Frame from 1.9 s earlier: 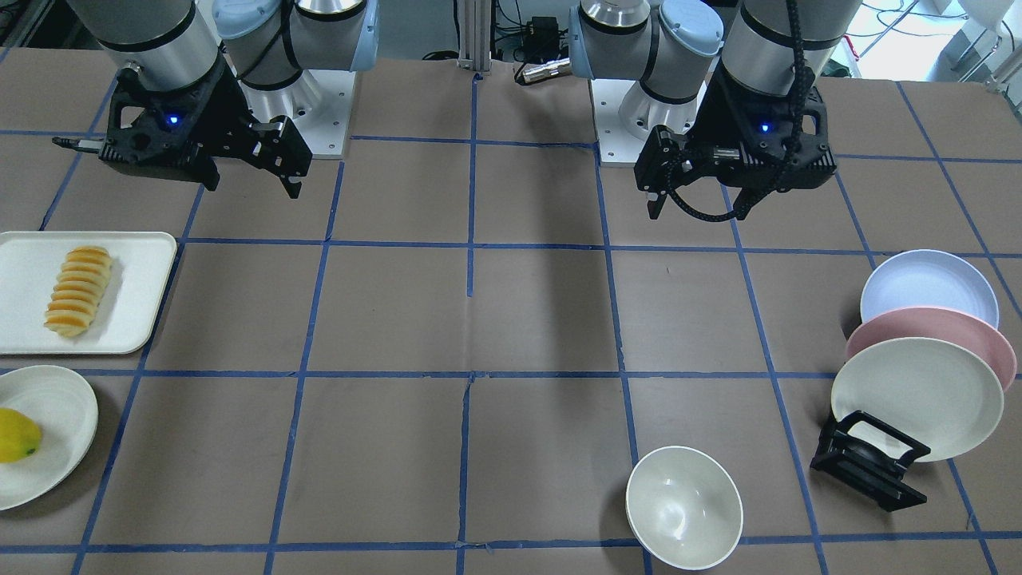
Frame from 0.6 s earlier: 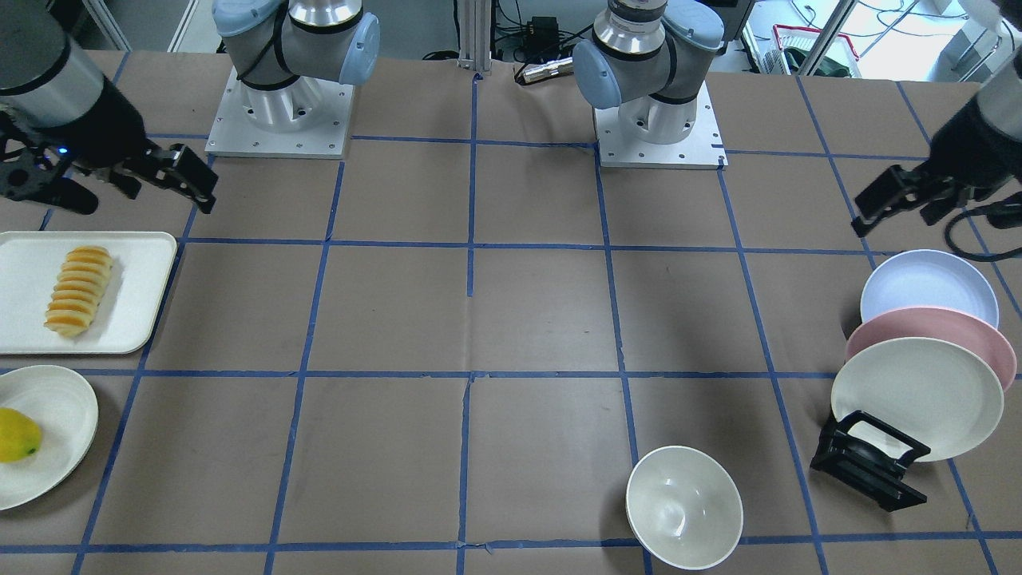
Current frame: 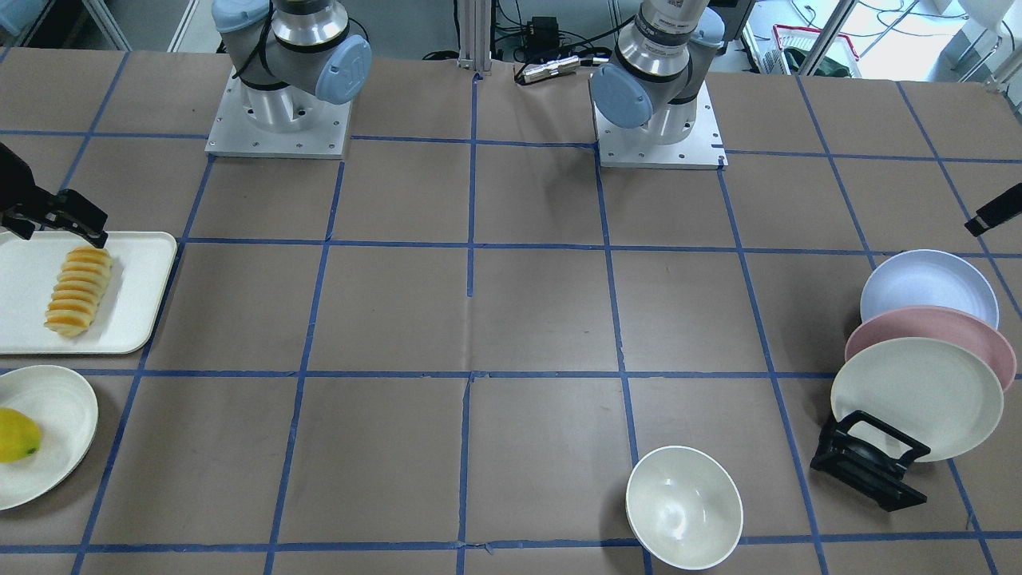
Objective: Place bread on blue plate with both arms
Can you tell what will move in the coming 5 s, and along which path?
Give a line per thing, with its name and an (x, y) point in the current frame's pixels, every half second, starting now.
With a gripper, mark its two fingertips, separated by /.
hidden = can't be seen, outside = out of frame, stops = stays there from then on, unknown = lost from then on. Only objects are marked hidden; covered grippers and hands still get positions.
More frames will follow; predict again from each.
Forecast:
ridged yellow bread loaf: (78, 291) (78, 291) (78, 291) (79, 290) (78, 288) (68, 281) (57, 274) (80, 271) (106, 268) (132, 265) (214, 271)
blue plate: (929, 295) (929, 295) (929, 295) (924, 294) (921, 291) (933, 283) (944, 274) (860, 282) (767, 291) (675, 301) (550, 340)
robot's left gripper: (1019, 206)/(971, 230) outside/(979, 278) (1003, 263)/(957, 287) (985, 273)/(959, 287) (970, 282)/(968, 283) (977, 281)/(977, 281) (1003, 253)/(1003, 253) (1014, 196)/(1014, 196) (932, 206)/(932, 206) (760, 284)/(760, 284) (609, 342)/(609, 342)
robot's right gripper: (103, 242)/(36, 234) (81, 268)/(17, 264) (84, 293)/(26, 291) (96, 303)/(41, 301) (102, 301)/(64, 299) (87, 295)/(79, 295) (64, 285)/(55, 285) (41, 282)/(33, 282) (62, 278)/(53, 277) (126, 279)/(117, 278) (216, 282)/(208, 281)

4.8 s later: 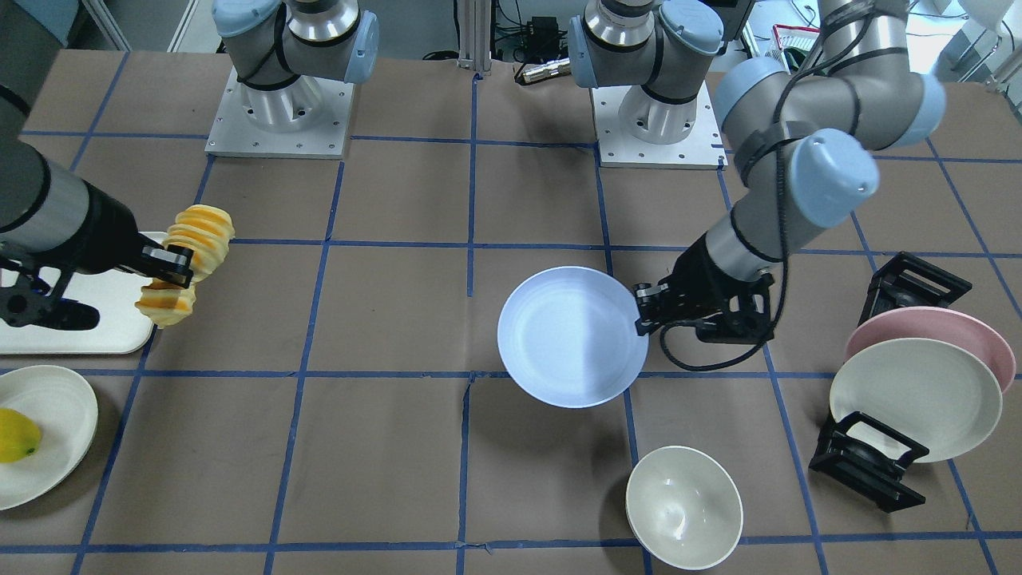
ridged yellow bread loaf: (187, 265) (273, 285) (347, 307) (413, 332) (455, 346) (463, 343) stops
blue plate: (572, 335) (502, 350) (475, 357) stops
robot's left gripper: (644, 329)/(644, 329) (559, 351)/(559, 351) (533, 347)/(533, 347) (568, 354)/(522, 356) (646, 322)/(584, 322) (721, 239)/(649, 236) (738, 207)/(662, 203) (734, 224)/(657, 218) (724, 225)/(648, 218) stops
robot's right gripper: (187, 280)/(179, 278) (274, 293)/(266, 291) (359, 323)/(351, 321) (418, 352)/(410, 351) (459, 358)/(452, 357) (468, 338)/(461, 338) (481, 340)/(471, 340) (502, 343)/(462, 344) (509, 345)/(451, 347) (423, 325)/(358, 317) (288, 273)/(215, 257)

